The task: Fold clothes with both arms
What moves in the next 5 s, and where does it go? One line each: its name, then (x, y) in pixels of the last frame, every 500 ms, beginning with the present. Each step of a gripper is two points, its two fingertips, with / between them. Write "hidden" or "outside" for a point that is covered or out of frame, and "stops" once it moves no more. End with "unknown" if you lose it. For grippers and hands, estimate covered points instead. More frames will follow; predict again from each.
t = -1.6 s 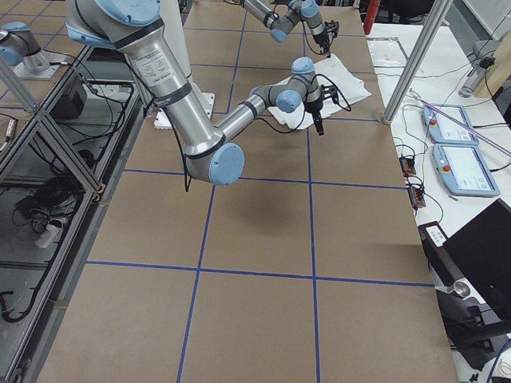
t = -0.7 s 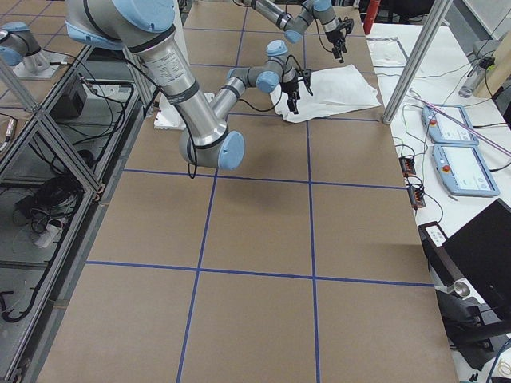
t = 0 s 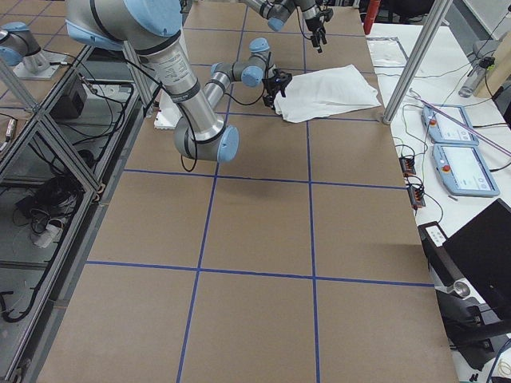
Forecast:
robot's left gripper: (325, 45)/(321, 53) (323, 44)/(318, 52) (322, 44)/(317, 52) (321, 43)/(317, 51) (321, 43)/(317, 51) (316, 44)/(312, 51) (292, 53)/(290, 58) (281, 71)/(282, 76) (278, 78)/(279, 82) (274, 81)/(275, 84) (272, 84)/(272, 85)
robot's right gripper: (284, 98)/(274, 110) (279, 104)/(268, 113) (282, 104)/(272, 112) (284, 108)/(276, 115) (283, 110)/(281, 112) (284, 110)/(284, 110) stops

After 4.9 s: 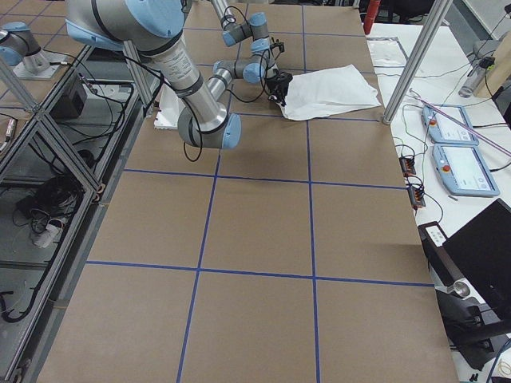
white cloth garment: (326, 93) (317, 98) (308, 103) (295, 104) (281, 106) (280, 105) (286, 103) (291, 103) stops
robot's left gripper: (272, 84)/(273, 85) (271, 83)/(271, 83) (253, 83)/(253, 83) (232, 72)/(232, 72) (233, 68)/(233, 68) (257, 63)/(257, 63) (283, 61)/(283, 61) (297, 67)/(297, 67) (305, 65)/(304, 70) (310, 53)/(307, 62) (311, 52)/(308, 62)
robot's right gripper: (284, 106)/(284, 106) (283, 107)/(283, 108) (269, 110)/(268, 110) (243, 98)/(243, 98) (248, 94)/(247, 95) (274, 91)/(273, 92) (295, 87)/(295, 87) (311, 90)/(311, 90) (317, 89)/(314, 94) (320, 89)/(314, 100) (320, 98)/(314, 107)

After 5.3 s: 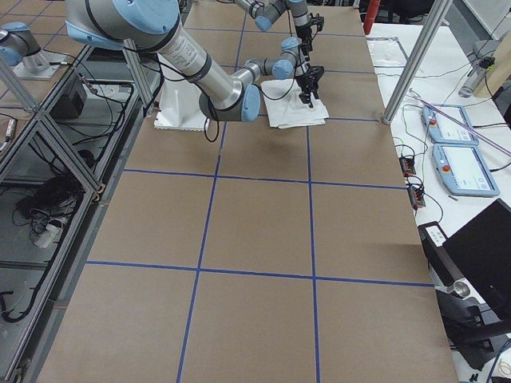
robot's left gripper: (311, 52)/(308, 61) (309, 51)/(306, 60) (308, 50)/(305, 58) (308, 49)/(305, 58) (307, 49)/(304, 58) (307, 48)/(304, 57) (310, 26)/(304, 36) outside outside outside outside
robot's right gripper: (317, 100)/(312, 108) (316, 101)/(311, 108) (315, 104)/(315, 104) (324, 104)/(323, 104) (326, 98)/(324, 102) (316, 89)/(312, 99) (318, 95)/(318, 107) (317, 125)/(323, 141) (304, 192)/(313, 214) (272, 239)/(277, 267) (262, 248)/(264, 277)

